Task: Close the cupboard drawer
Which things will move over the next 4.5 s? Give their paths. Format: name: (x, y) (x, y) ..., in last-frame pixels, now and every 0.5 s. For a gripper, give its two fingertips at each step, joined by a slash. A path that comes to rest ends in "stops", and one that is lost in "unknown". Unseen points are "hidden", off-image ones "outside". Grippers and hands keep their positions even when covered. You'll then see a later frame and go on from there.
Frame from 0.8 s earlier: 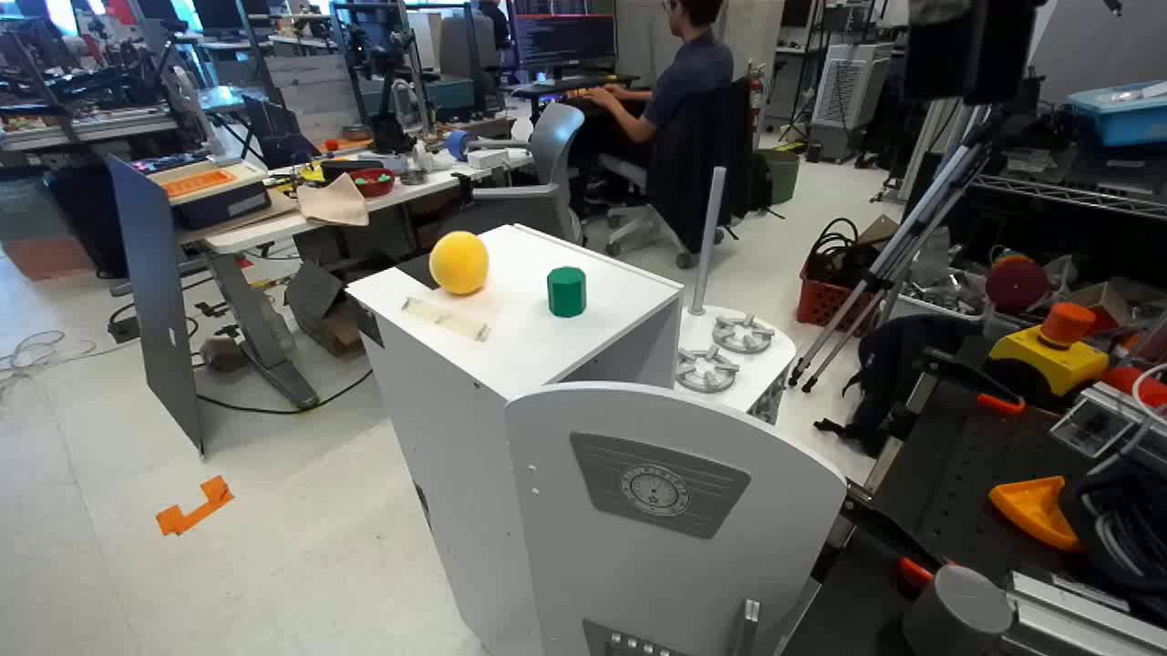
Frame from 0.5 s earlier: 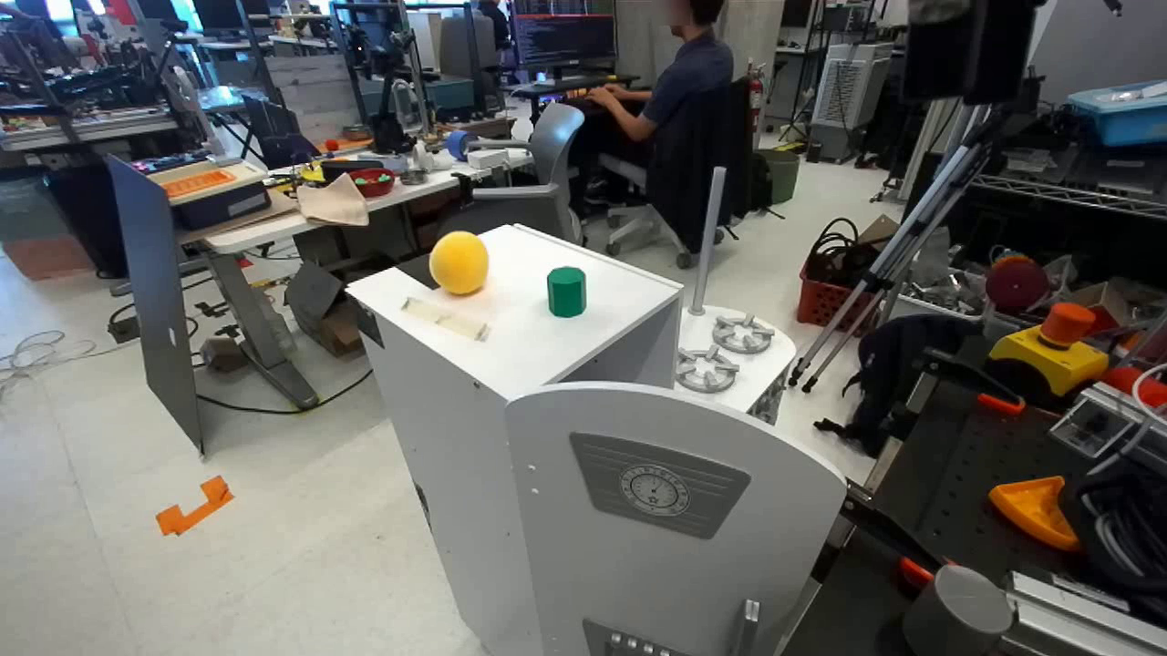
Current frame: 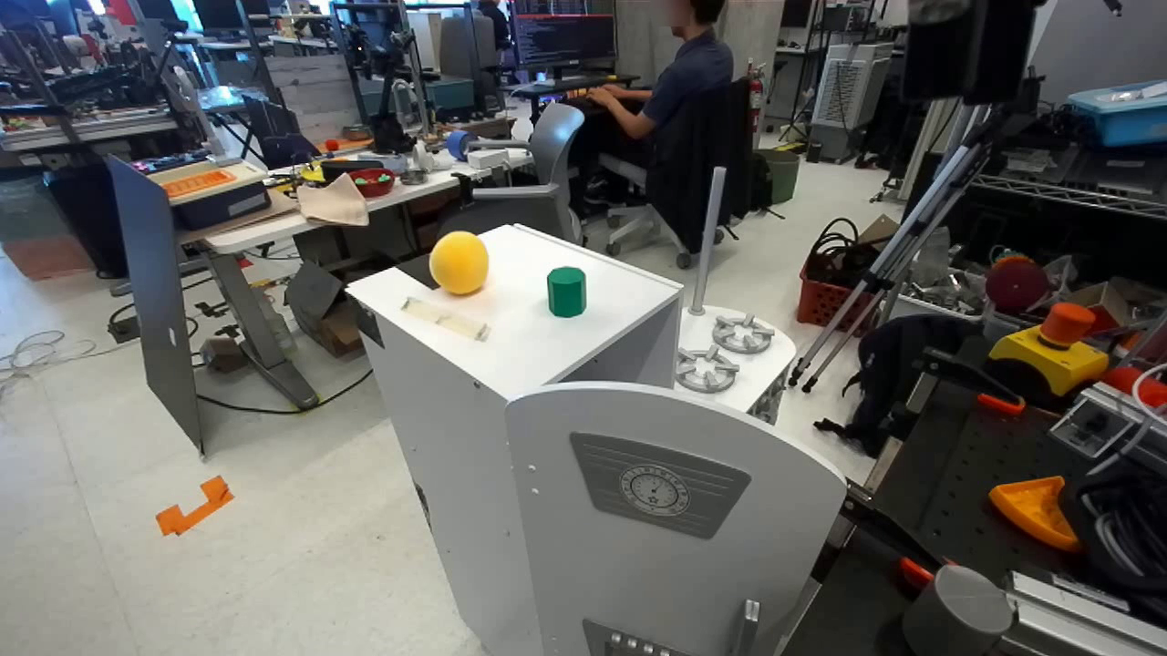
grey toy fridge door: (667, 565) (667, 565) (667, 565) (667, 565) (664, 550) (650, 516) (631, 479) (609, 457) stops
gripper: (993, 100)/(942, 99) (996, 110)/(945, 109) (976, 288)/(854, 305) (890, 469)/(734, 491) (848, 522)/(709, 533) (839, 448)/(719, 457) (804, 341)/(701, 347) (754, 280)/(665, 277) (755, 265)/(657, 255) (791, 146)/(661, 108)

